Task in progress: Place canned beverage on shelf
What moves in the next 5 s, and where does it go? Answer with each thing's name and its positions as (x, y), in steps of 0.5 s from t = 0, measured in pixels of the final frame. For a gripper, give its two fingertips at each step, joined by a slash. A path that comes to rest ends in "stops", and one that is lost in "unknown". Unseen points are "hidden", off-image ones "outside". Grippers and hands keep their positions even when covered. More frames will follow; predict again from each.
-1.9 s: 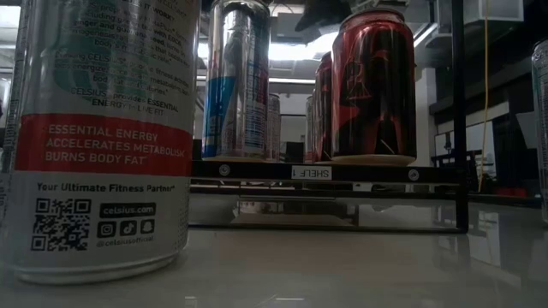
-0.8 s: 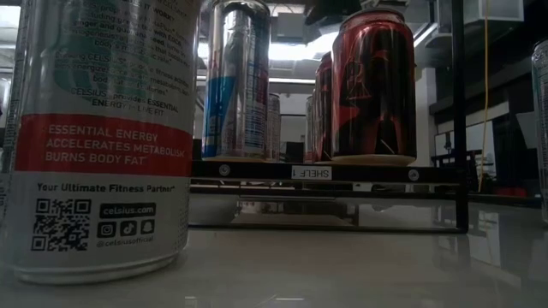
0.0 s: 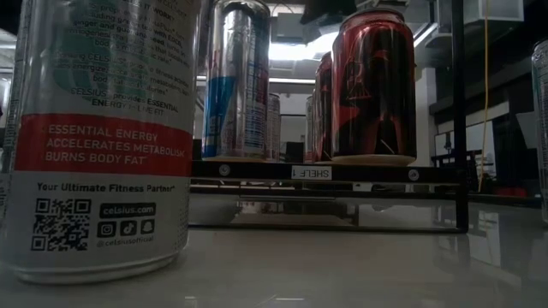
silver and blue Red Bull can: (190, 47) (212, 73) (234, 85) (253, 95) (260, 101) stops
left gripper: (167, 43)/(210, 43) (190, 68)/(233, 68) (212, 79)/(252, 82) (228, 88)/(263, 93) (233, 92)/(265, 99) stops
right gripper: (301, 26)/(341, 24) (261, 21)/(285, 46) (261, 20)/(285, 44) (263, 19)/(286, 44) (282, 26)/(303, 53) (289, 33)/(309, 54) (280, 52)/(304, 74) (272, 63)/(302, 83) (265, 70)/(299, 88) (261, 75)/(296, 92) (257, 80)/(293, 96)

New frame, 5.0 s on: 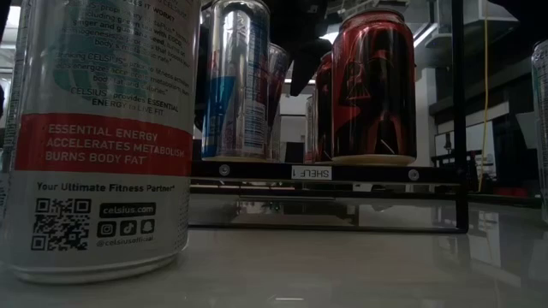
silver and blue Red Bull can: (261, 102) (262, 102) (263, 103) (264, 103) (263, 103) (262, 103) (261, 102) (259, 101) (256, 99) (252, 97) (251, 97)
left gripper: (231, 92)/(264, 99) (226, 93)/(262, 99) (220, 94)/(259, 99) (214, 93)/(255, 97) (196, 88)/(243, 91) (164, 75)/(219, 78) (134, 59)/(190, 62) (106, 44)/(164, 47) (83, 35)/(144, 36) (63, 28)/(127, 29) (48, 24)/(113, 24)
right gripper: (257, 80)/(293, 96) (257, 80)/(293, 96) (257, 80)/(293, 96) (257, 80)/(293, 96) (257, 80)/(293, 96) (257, 80)/(293, 96) (257, 80)/(293, 96) (254, 79)/(290, 94) (250, 78)/(286, 92) (246, 76)/(281, 91) (248, 68)/(283, 84)

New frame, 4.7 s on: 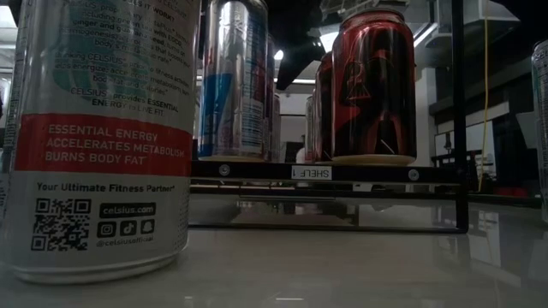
left gripper: (56, 26)/(120, 26) (42, 23)/(109, 23) (34, 21)/(103, 21) outside outside outside outside outside outside outside outside
right gripper: (244, 75)/(279, 90) (251, 64)/(286, 80) (264, 34)/(297, 59) (278, 0)/(307, 36) outside outside outside outside outside outside outside

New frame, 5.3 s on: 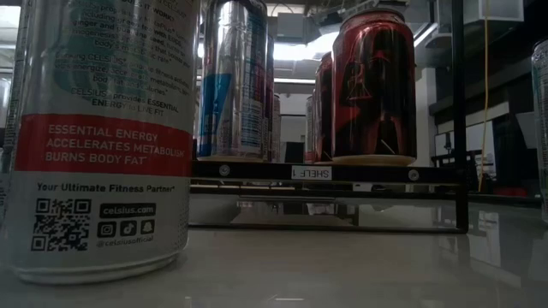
white Celsius can: (36, 127) (36, 127) (36, 127) (35, 125) (34, 99) hidden hidden hidden (258, 111) stops
left gripper: outside outside (30, 47)/(94, 47) (30, 68)/(81, 68) (30, 43)/(81, 43) outside outside (183, 51)/(217, 51) (221, 70)/(252, 70) (239, 81)/(270, 81) (240, 84)/(271, 84)

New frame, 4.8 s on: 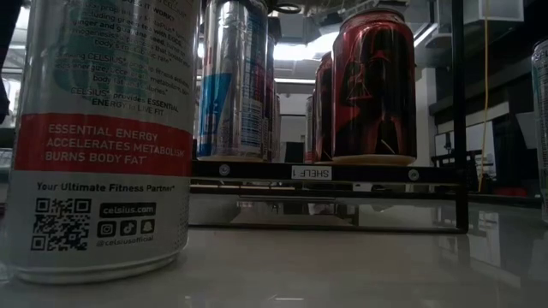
white Celsius can: (259, 114) (260, 115) (260, 117) (261, 118) (262, 119) (263, 120) stops
left gripper: (240, 84)/(271, 84) (240, 85)/(271, 85) (241, 87)/(272, 87) (242, 88)/(272, 88) (242, 89)/(273, 89) (241, 90)/(272, 90) (238, 90)/(271, 90) (235, 90)/(269, 90) (234, 92)/(266, 92) (235, 93)/(265, 93) (241, 95)/(268, 95)

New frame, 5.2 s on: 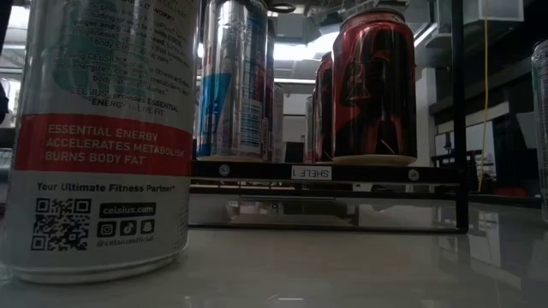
white Celsius can: (546, 133) (546, 133) (546, 133) (546, 133) (546, 133) (546, 133) (546, 133) (546, 133) (546, 133) (540, 133) (534, 134)
left gripper: (242, 96)/(270, 96) (235, 90)/(265, 90) (205, 68)/(240, 68) (150, 47)/(188, 47) outside outside outside outside outside outside outside
right gripper: outside outside outside outside outside outside outside (546, 58)/(546, 58) (545, 69)/(546, 69) (536, 74)/(546, 73) (527, 78)/(546, 76)

